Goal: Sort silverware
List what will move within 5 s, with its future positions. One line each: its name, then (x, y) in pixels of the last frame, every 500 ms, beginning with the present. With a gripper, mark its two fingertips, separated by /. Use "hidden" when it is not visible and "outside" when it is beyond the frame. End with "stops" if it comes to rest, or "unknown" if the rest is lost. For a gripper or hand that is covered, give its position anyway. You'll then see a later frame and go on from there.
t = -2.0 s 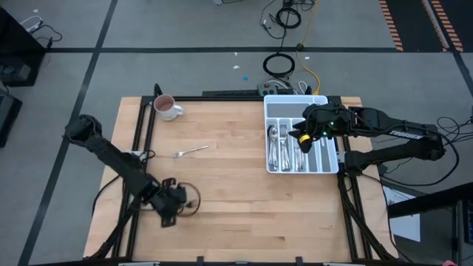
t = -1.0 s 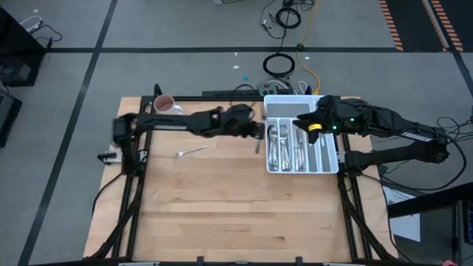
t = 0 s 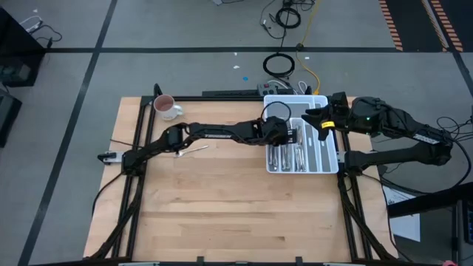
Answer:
robot's left gripper: (289, 139)/(289, 139) (286, 140)/(286, 140) (285, 146)/(286, 146) (285, 150)/(290, 150) (289, 147)/(293, 148) (231, 138)/(232, 143) (193, 144)/(196, 149) (184, 151)/(186, 156) (181, 154)/(182, 158) (189, 155)/(189, 155) (191, 152)/(191, 154)

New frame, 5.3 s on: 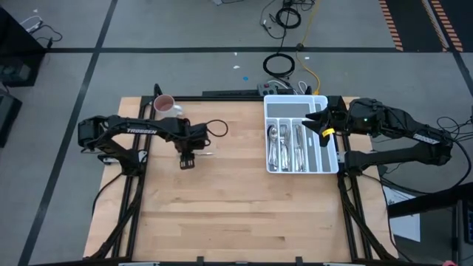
silver fork: (194, 154) (197, 152) (201, 150) (219, 142) (253, 134) (270, 140) (275, 145) (280, 150) (283, 152) stops
robot's left gripper: (189, 151)/(190, 158) (191, 151)/(192, 159) (191, 153)/(191, 154) (213, 141)/(213, 141) (255, 127)/(254, 127) (274, 130)/(274, 130) (281, 138)/(281, 138) (285, 148)/(285, 148) (288, 149)/(287, 150) (287, 150)/(285, 151) (289, 120)/(288, 122)
robot's right gripper: (302, 122)/(305, 116) (302, 122)/(305, 117) (302, 124)/(306, 118) (305, 117)/(309, 111) (305, 115)/(310, 109) stops

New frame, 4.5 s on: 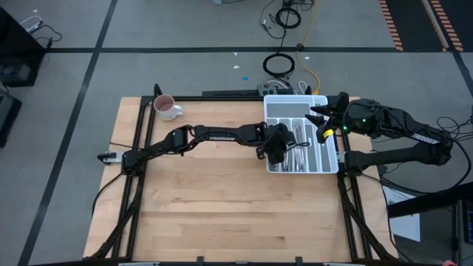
robot's left gripper: (287, 150)/(285, 151) (289, 120)/(288, 122) (228, 57)/(230, 60) (133, 66)/(134, 69) (159, 110)/(159, 112) (172, 131)/(172, 133) (182, 139)/(182, 140) (184, 143)/(184, 145) (185, 167)/(185, 169) stops
robot's right gripper: (305, 115)/(310, 109) (304, 113)/(308, 106) (324, 119)/(325, 111) (402, 128)/(399, 118) (364, 140)/(360, 131) (329, 155)/(324, 146) (314, 166)/(308, 158) (310, 166)/(305, 158) (308, 170)/(303, 162) stops

